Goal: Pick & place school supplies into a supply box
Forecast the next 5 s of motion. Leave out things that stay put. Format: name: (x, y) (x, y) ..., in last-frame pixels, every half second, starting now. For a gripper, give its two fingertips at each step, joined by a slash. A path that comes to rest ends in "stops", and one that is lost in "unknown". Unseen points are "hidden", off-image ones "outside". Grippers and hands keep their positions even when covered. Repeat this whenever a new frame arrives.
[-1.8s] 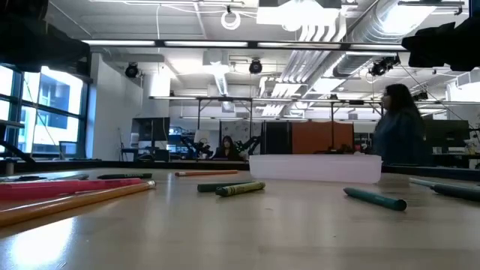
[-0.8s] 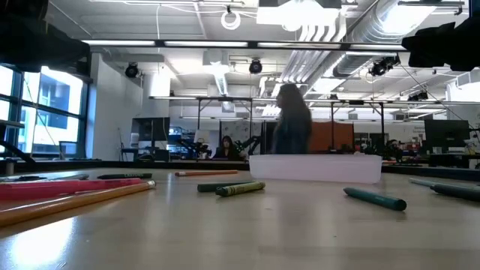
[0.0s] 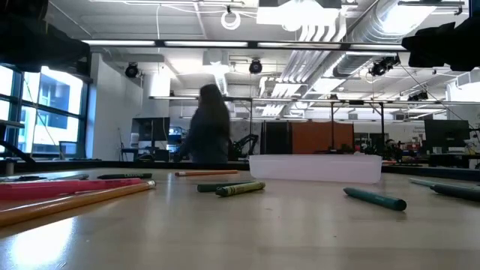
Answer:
robot's left gripper: (85, 53)/(76, 50) (85, 53)/(76, 50) (87, 47)/(79, 47) (79, 33)/(69, 29) (97, 2)/outside (117, 27)/(113, 20) (126, 9)/(124, 3) (125, 7)/(124, 1) (125, 8)/(124, 1) (124, 3)/outside (126, 10)/(123, 4)
robot's right gripper: (407, 43)/(407, 43) (407, 43)/(407, 43) (407, 43)/(407, 43) (405, 42)/(405, 42) (422, 6)/(422, 6) (388, 25)/(388, 25) (376, 49)/(376, 49) (453, 124)/(453, 124) outside outside outside

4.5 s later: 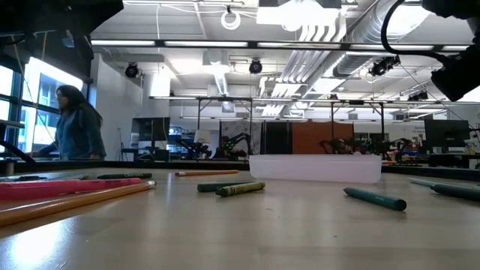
green scissors: hidden hidden hidden hidden hidden hidden hidden hidden (437, 125) (359, 118) (342, 157)
robot's left gripper: (124, 3)/outside (126, 10)/(123, 4) (127, 32)/(126, 26) (125, 60)/(123, 57) (123, 73)/(121, 71) stops
robot's right gripper: outside outside outside outside outside outside outside outside outside (357, 122)/(357, 122) (361, 167)/(361, 167)

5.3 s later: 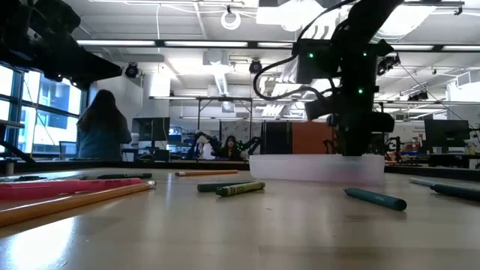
robot's left gripper: (121, 72)/(119, 69) (121, 71)/(118, 69) (120, 71)/(117, 68) (126, 48)/(125, 43) (133, 83)/(134, 80) (167, 128)/(171, 125) (175, 145)/(178, 144) (172, 148)/(181, 143) (170, 158)/(178, 156) (175, 174)/(183, 176) (175, 179)/(175, 179)
robot's right gripper: (349, 170)/(349, 170) (346, 171)/(345, 171) (346, 171)/(342, 168) (321, 135)/(318, 135) (264, 79)/(263, 84) (259, 39)/(256, 50) (303, 7)/(299, 19) (303, 55)/(299, 64) stops

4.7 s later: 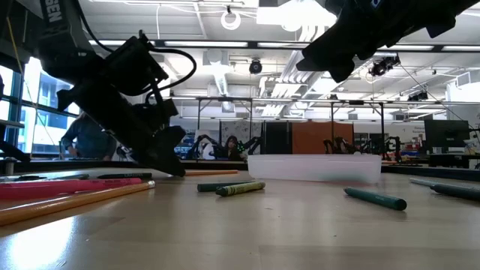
orange pencil: (207, 173) (213, 173) (221, 149) (237, 138) (258, 137) (289, 150) (302, 148) (308, 158) (313, 160) stops
translucent white supply box: (314, 168) (314, 168) (314, 168) (314, 168) (320, 168) (345, 168) (359, 168) stops
robot's left gripper: (174, 177)/(181, 178) (177, 175)/(178, 175) (187, 145)/(187, 145) (196, 123)/(196, 123) (227, 96)/(227, 95) (255, 135)/(256, 135) (273, 113)/(273, 113) (275, 110)/(275, 110) (263, 117)/(263, 117) (262, 112)/(264, 112) (263, 112)/(264, 112)
robot's right gripper: (302, 55)/(299, 65) (302, 55)/(299, 65) (302, 55)/(299, 65) (301, 57)/(298, 66) (300, 57)/(297, 66) (300, 57)/(298, 66) (307, 103)/(307, 103) (281, 137)/(282, 134) (296, 115)/(294, 111) (321, 123)/(314, 121) (309, 151)/(302, 145)

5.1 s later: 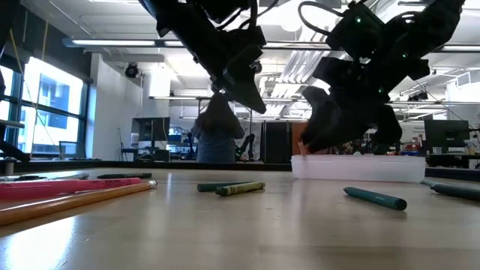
orange pencil: (311, 160) (308, 160) (309, 158) (320, 151) (341, 148) (357, 170) hidden hidden hidden hidden hidden
robot's left gripper: (263, 112)/(264, 112) (263, 112)/(264, 112) (263, 113)/(264, 113) (263, 113)/(264, 113) (264, 113)/(265, 113) (264, 113)/(265, 113) (255, 114)/(255, 114) (174, 63)/(174, 63) (92, 84)/(92, 83) (98, 100)/(100, 99) (124, 133)/(131, 132)
robot's right gripper: (308, 152)/(300, 146) (302, 149)/(294, 142) (289, 160)/(283, 152) (287, 153)/(287, 152) (321, 145)/(321, 145) (328, 156)/(327, 154) (312, 133)/(312, 130) (295, 98)/(295, 98) (285, 94)/(286, 95) (267, 76)/(268, 78) (267, 76)/(268, 78)

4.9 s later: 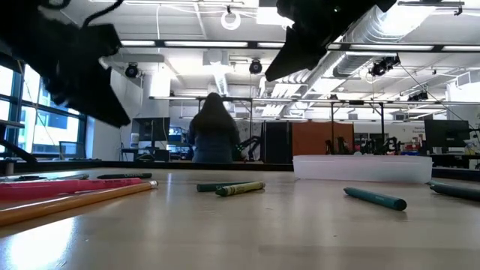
dark green crayon: (125, 176) (125, 176) (125, 176) (125, 176) (170, 143) (246, 90) (313, 124) (325, 132) (328, 148) (330, 163) (333, 178)
robot's left gripper: (121, 126)/(128, 124) (127, 151)/(136, 153) (137, 179)/(148, 183) (141, 188)/(146, 189) (191, 147)/(193, 146) (268, 93)/(270, 92) (334, 123)/(336, 122) (339, 135)/(345, 132) (324, 142)/(330, 141) (265, 42)/(268, 40) (215, 8)/(217, 3)
robot's right gripper: (267, 76)/(268, 78) (267, 76)/(268, 78) (266, 76)/(267, 78) (267, 76)/(268, 78) (270, 77)/(271, 80) (345, 102)/(344, 103) (354, 94)/(357, 91) (402, 109)/(405, 106) (416, 113)/(417, 109) (432, 131)/(423, 127) outside/(468, 180)

